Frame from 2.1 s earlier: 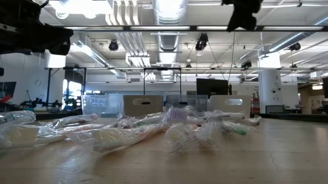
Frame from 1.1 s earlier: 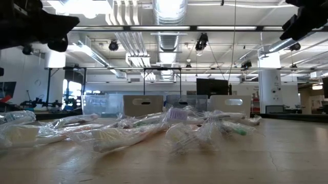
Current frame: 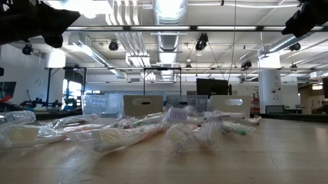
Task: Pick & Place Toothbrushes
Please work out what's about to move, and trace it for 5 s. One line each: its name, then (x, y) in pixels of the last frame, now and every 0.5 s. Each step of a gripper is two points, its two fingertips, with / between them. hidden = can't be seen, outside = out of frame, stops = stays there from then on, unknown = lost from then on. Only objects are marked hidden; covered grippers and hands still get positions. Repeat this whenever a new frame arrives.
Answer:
robot's left gripper: (84, 19)/(84, 19) (82, 10)/(81, 9) (83, 11)/(83, 10) (86, 17)/(86, 16) (86, 18)/(86, 17) (92, 22)/(92, 22) (97, 18)/(97, 18) (94, 9)/(94, 8) (93, 9)/(93, 8) (100, 9)/(100, 6) (101, 18)/(103, 7)

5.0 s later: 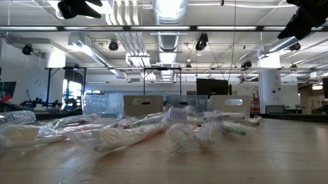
wrapped pink toothbrush: (75, 121) (75, 121) (75, 121) (75, 121) (75, 121) (75, 121) (76, 120) (78, 120) (81, 116) (93, 96) (136, 63)
robot's left gripper: (101, 18)/(103, 7) (97, 35)/(104, 26) (79, 62)/(90, 59) (78, 79)/(88, 78) (75, 100)/(85, 101) (71, 118)/(82, 119) (71, 124)/(80, 125) (74, 123)/(79, 123) (76, 118)/(78, 118) (101, 93)/(103, 92) (148, 55)/(149, 53)

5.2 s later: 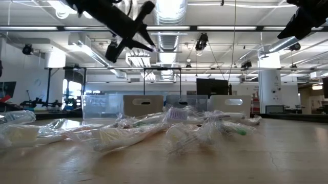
wrapped pink toothbrush: (154, 50) (153, 62) (153, 74) (149, 85) (147, 92) hidden hidden hidden hidden hidden hidden
clear plastic bin: (103, 106) (103, 106) (103, 106) (103, 106) (103, 106) (103, 106) (96, 107) stops
robot's left gripper: (154, 51)/(156, 49) (154, 55)/(156, 54) (151, 74)/(153, 73) (146, 83)/(147, 82) (145, 92)/(147, 91) (148, 101)/(150, 100) (149, 104)/(150, 103) (149, 101)/(153, 99) (150, 99)/(155, 97) (145, 80)/(150, 79) (94, 66)/(94, 66)

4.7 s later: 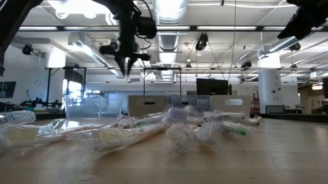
clear plastic bin: (94, 107) (94, 107) (94, 107) (102, 107) (107, 106) stops
robot's left gripper: (121, 74)/(123, 74) (80, 69)/(81, 69) (68, 95)/(68, 95) (84, 106)/(84, 106) (88, 103)/(88, 103) (91, 71)/(91, 71) (105, 56)/(106, 56) (116, 50)/(116, 50) (119, 44)/(120, 44) (135, 48)/(136, 47) (137, 33)/(138, 33)

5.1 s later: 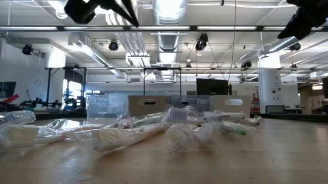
robot's left gripper: (138, 25)/(138, 24) (128, 8)/(129, 8) (98, 34)/(99, 34) (100, 47)/(101, 41) (122, 57)/(103, 56) (87, 63)/(64, 62) (93, 64)/(69, 71) (95, 81)/(70, 87) (91, 113)/(64, 117) (85, 132)/(61, 135) (80, 133)/(70, 134)

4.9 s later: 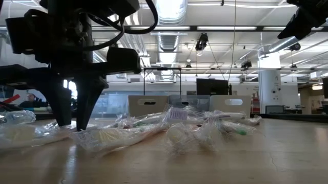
wrapped orange toothbrush: (46, 136) (49, 136) (54, 137) (75, 75) (121, 48) (172, 36) (183, 23) (175, 26) (149, 40) (127, 55) (118, 71)
robot's left gripper: (81, 132)/(68, 134) (83, 132)/(76, 133) (83, 125)/(77, 126) (90, 78)/(83, 79) (113, 66)/(108, 67) (171, 39)/(171, 39) (182, 20)/(184, 19) (175, 25)/(176, 24) (151, 43)/(153, 42) (121, 53)/(123, 53) (116, 69)/(117, 69)

